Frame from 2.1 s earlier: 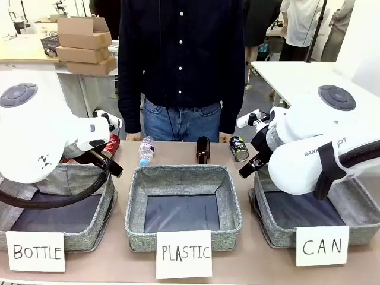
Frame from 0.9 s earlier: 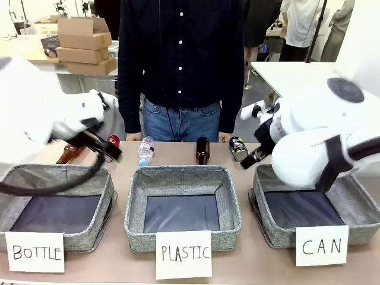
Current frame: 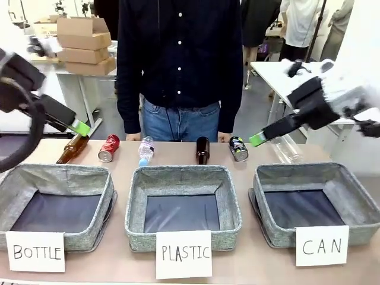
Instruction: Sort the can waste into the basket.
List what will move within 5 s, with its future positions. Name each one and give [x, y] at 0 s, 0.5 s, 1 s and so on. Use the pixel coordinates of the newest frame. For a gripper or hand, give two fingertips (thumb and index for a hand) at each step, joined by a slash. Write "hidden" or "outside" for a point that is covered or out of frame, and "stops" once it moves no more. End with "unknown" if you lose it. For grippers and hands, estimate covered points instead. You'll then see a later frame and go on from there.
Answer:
amber glass bottle: [74, 148] [74, 148] [74, 148] [72, 148] hidden hidden hidden [59, 207] [62, 210] stops
hand on the left: [140, 142]/[135, 148] [138, 139]/[132, 144] [83, 118]/[72, 122] [83, 142]/[66, 144] outside outside outside [68, 205]/[40, 208] [95, 143]/[69, 144] [140, 143]/[135, 149] [131, 144]/[126, 150]
hand on the right: [219, 142]/[223, 148] [220, 142]/[224, 148] [218, 142]/[223, 148] [217, 141]/[221, 147] [218, 142]/[222, 148] [218, 142]/[223, 148] [218, 140]/[222, 145] [218, 139]/[220, 143] [215, 140]/[218, 144] [205, 138]/[210, 144] [204, 137]/[209, 143]
robot's left gripper: [85, 132]/[67, 127] [32, 101]/[42, 126] [31, 91]/[44, 122] [28, 94]/[41, 124] stops
robot's right gripper: [268, 137]/[253, 141] [307, 130]/[315, 106] [310, 131]/[316, 104] [295, 131]/[289, 111] [264, 135]/[241, 130] [265, 138]/[241, 135] [250, 138]/[229, 138] [247, 147]/[228, 148] [239, 151]/[236, 151] [242, 151]/[232, 151] [243, 146]/[233, 146]

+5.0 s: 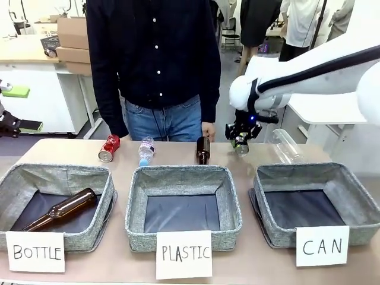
amber glass bottle: [62, 210] [62, 210] [62, 210] [62, 210] [62, 210] [62, 210] [62, 210] [63, 211] [63, 211] [66, 212] [73, 213]
dark brown glass bottle: [203, 151] [203, 151] [202, 151] [180, 99] hidden hidden hidden hidden hidden [64, 199] [55, 200]
black Pepsi can: [239, 144] [277, 152] [330, 179] [312, 195] [293, 213] stops
hand on the left: [131, 144]/[126, 150] [138, 142]/[132, 149] [146, 141]/[140, 148] [147, 142]/[141, 148] [149, 123]/[146, 131] [157, 47]/[163, 59] outside outside outside [91, 183]/[70, 182] [124, 139]/[113, 143]
hand on the right: [204, 137]/[209, 143] [202, 142]/[211, 148] [194, 149]/[211, 157] [175, 101]/[183, 115] outside outside outside outside outside [215, 137]/[216, 141] [214, 138]/[217, 143]
robot's right gripper: [243, 146]/[233, 146] [280, 144]/[271, 143] [325, 183]/[320, 185] [319, 180]/[312, 183] [316, 175]/[305, 174] [296, 132]/[297, 104] [294, 137]/[295, 110] stops

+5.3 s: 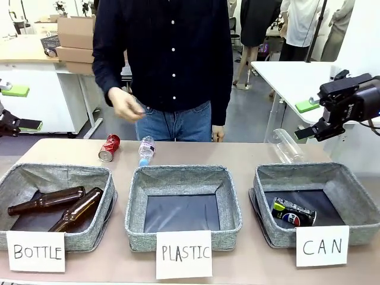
red cola can: [109, 148] [109, 148] [109, 148] [109, 148] [109, 148] [109, 148] [109, 148] [106, 143] [98, 138] [86, 148] [73, 157]
large clear plastic bottle: [287, 148] [287, 148] [287, 148] [282, 148] [260, 147] [221, 90] [182, 3] [179, 71] [178, 181] [179, 190] [181, 198]
hand on the left: [143, 112]/[140, 119] [141, 122]/[137, 130] [139, 133]/[134, 140] [139, 142]/[133, 148] [143, 141]/[137, 147] [146, 140]/[140, 147] [146, 140]/[140, 146] [144, 139]/[138, 146] [142, 139]/[136, 146] [138, 141]/[133, 147] [135, 142]/[130, 148]
hand on the right: [214, 140]/[218, 144] [211, 140]/[216, 144] [209, 140]/[213, 144] [210, 140]/[216, 144] [224, 138]/[240, 142] [215, 83]/[232, 85] [189, 3]/[197, 0] outside [185, 156]/[196, 172] [192, 151]/[200, 163] [198, 145]/[204, 154]
robot's left gripper: [28, 94]/[40, 124] [56, 98]/[53, 120] [111, 119]/[90, 122] [116, 135]/[94, 134] [118, 145]/[98, 144] [121, 144]/[104, 143] [119, 147]/[106, 145] [117, 145]/[107, 145] [106, 118]/[96, 119] [85, 140]/[82, 139] [85, 140]/[82, 139]

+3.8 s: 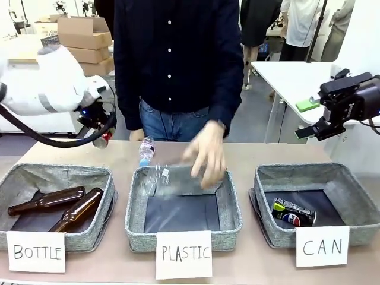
red cola can: [103, 135] [91, 144] [78, 153] [66, 162] [58, 168] [110, 164] [215, 160] [280, 169] [315, 166] [318, 193] [311, 212]
black Pepsi can: [293, 213] [293, 213] [293, 213] [293, 213] [293, 213] [293, 213] [293, 213] [293, 213] [293, 213] [293, 211] [291, 205]
large clear plastic bottle: [178, 178] [179, 186] [180, 195] [181, 203] [182, 208] stops
hand on the left: [143, 139]/[138, 145] [140, 140]/[134, 146] [136, 141]/[131, 147] [133, 142]/[128, 148] [133, 143]/[128, 149] [137, 142]/[131, 148] outside outside [177, 88]/[175, 100] outside outside
hand on the right: [183, 159]/[194, 176] [189, 153]/[198, 167] [195, 147]/[202, 158] [202, 142]/[207, 149] [205, 138]/[209, 143] [209, 138]/[212, 143] [214, 138]/[217, 143] outside [221, 140]/[225, 144] outside outside
robot's left gripper: [112, 132]/[102, 132] [96, 124]/[90, 124] [85, 140]/[82, 139] [85, 140]/[82, 139] [75, 162]/[75, 159] [106, 154]/[106, 150] [257, 162]/[252, 151] [297, 171]/[291, 158] [332, 167]/[327, 155] [341, 172]/[333, 152] [338, 172]/[330, 149]
robot's right gripper: [296, 136]/[297, 109] [296, 135]/[297, 108] [296, 136]/[297, 109] [306, 131]/[308, 104] outside outside stops

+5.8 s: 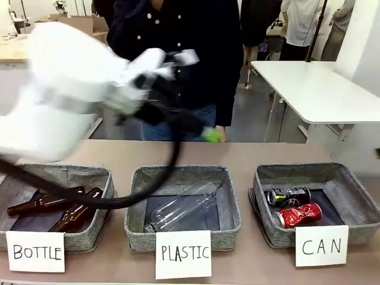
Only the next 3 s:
small water bottle with blue cap: hidden hidden [166, 50] [150, 183] [147, 209] stops
hand on the left: outside outside [183, 41]/[158, 33] [170, 164]/[147, 174] [158, 176]/[140, 187] [146, 160]/[134, 169] [134, 144]/[128, 151]
hand on the right: [218, 140]/[221, 144] [218, 140]/[222, 144] [218, 139]/[222, 144] [220, 139]/[223, 143] [216, 138]/[219, 143] [210, 138]/[214, 143] [204, 138]/[208, 144]
robot's left gripper: [229, 140]/[214, 132] [105, 96]/[105, 116] [20, 50]/[44, 82] [39, 53]/[58, 85] stops
robot's right gripper: outside [309, 128]/[313, 98] [292, 123]/[290, 90] stops

